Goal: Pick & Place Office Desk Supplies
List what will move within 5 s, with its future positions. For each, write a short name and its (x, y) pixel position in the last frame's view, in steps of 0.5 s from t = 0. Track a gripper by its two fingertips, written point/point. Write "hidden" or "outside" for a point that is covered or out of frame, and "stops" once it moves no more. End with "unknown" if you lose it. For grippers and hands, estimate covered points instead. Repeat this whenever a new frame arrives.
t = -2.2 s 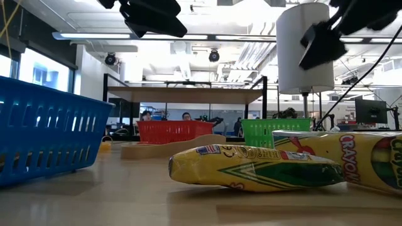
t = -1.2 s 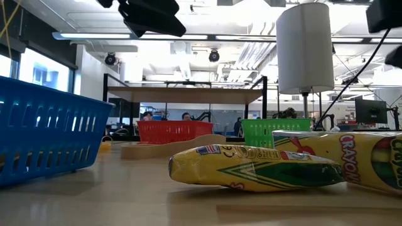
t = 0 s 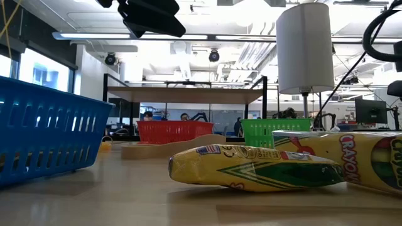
yellow crayon box: hidden hidden hidden hidden (379, 99) (321, 40) (261, 5) (249, 6) (243, 8) (225, 18) (199, 48)
robot's left gripper: (183, 33)/(177, 13) (183, 33)/(177, 13) (183, 33)/(177, 13) (183, 33)/(177, 13) (187, 3)/outside outside outside outside outside outside (176, 39)/(176, 41)
robot's right gripper: outside outside outside outside outside (305, 37)/(295, 39) outside/(241, 3) outside/(233, 11) outside/(233, 10) outside/(228, 18) outside/(269, 14)

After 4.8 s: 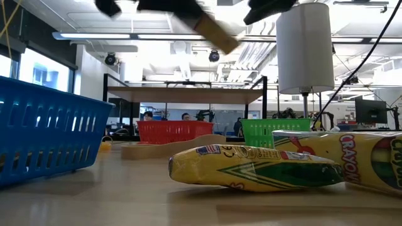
yellow crayon box: (207, 29) (188, 76) (178, 109) (183, 111) (186, 111) (188, 107) (187, 110) (183, 112) hidden hidden hidden
robot's left gripper: (200, 12)/(199, 14) (171, 78)/(171, 80) (180, 98)/(181, 98) (180, 104)/(180, 104) (181, 103)/(181, 103) (179, 107)/(179, 107) (178, 108)/(178, 109) (177, 109)/(177, 109) (178, 104)/(179, 106) (177, 50)/(177, 49) (160, 38)/(153, 32)
robot's right gripper: (252, 7)/(246, 21) outside/(280, 1) (292, 22)/(278, 35) (297, 25)/(281, 38) (295, 19)/(278, 35) (295, 12)/(276, 30) (294, 11)/(275, 29) (294, 10)/(275, 29) (294, 10)/(275, 28) (346, 21)/(310, 44) (401, 97)/(385, 100)

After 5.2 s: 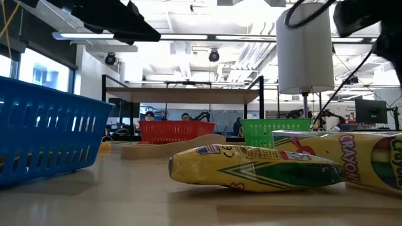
robot's left gripper: (159, 37)/(152, 31) (158, 39)/(151, 33) (158, 39)/(151, 32) (160, 40)/(154, 35) (162, 42)/(156, 37) (157, 45)/(151, 40) (158, 44)/(151, 39) (154, 46)/(149, 37) (153, 44)/(146, 36) (150, 42)/(143, 33) (150, 42)/(143, 33)
robot's right gripper: outside outside outside outside outside outside outside outside (349, 49)/(349, 49) (287, 46)/(287, 46) (270, 106)/(270, 106)

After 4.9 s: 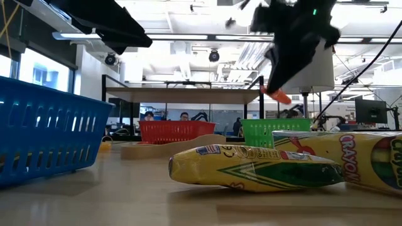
robot's left gripper: (150, 42)/(143, 33) (149, 43)/(142, 34) (148, 46)/(141, 38) (147, 47)/(140, 39) (140, 44)/(131, 34) stops
robot's right gripper: (268, 95)/(268, 95) (265, 117)/(265, 117) (265, 116)/(264, 117) (286, 58)/(280, 73) outside outside outside outside outside outside outside

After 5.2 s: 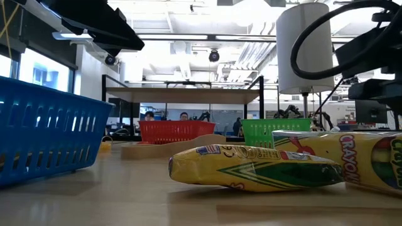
large tan rubber band: hidden hidden (367, 92) (296, 55) (220, 35) (219, 26) (207, 34) (200, 37) (189, 45) (173, 58) (175, 42)
robot's left gripper: (142, 45)/(134, 35) (142, 45)/(134, 35) (143, 44)/(135, 34) (152, 31)/(144, 18) (175, 12)/outside (198, 9)/outside (200, 8)/outside outside outside (194, 4)/(194, 4) outside
robot's right gripper: outside outside (330, 61)/(330, 61) (271, 16)/(271, 16) outside outside outside outside outside outside/(209, 7) outside/(246, 7)

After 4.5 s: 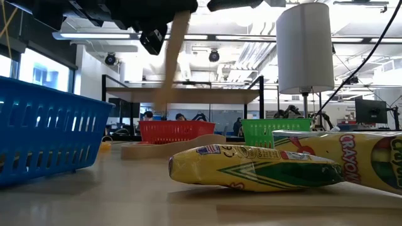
large tan rubber band: (173, 58) (175, 42) (68, 11) (18, 22) (31, 39) (40, 60) hidden hidden hidden hidden hidden
robot's left gripper: (194, 4)/(194, 4) outside outside outside outside outside outside outside outside (59, 54)/(53, 44) (93, 66)/(91, 67)
robot's right gripper: outside/(209, 7) outside/(246, 7) outside/(259, 6) outside/(260, 8) (268, 2)/(261, 9) (268, 2)/(261, 9) (268, 2)/(261, 9) (270, 4)/(263, 11) (270, 37)/(264, 39) (267, 40)/(261, 43) (267, 41)/(261, 43)

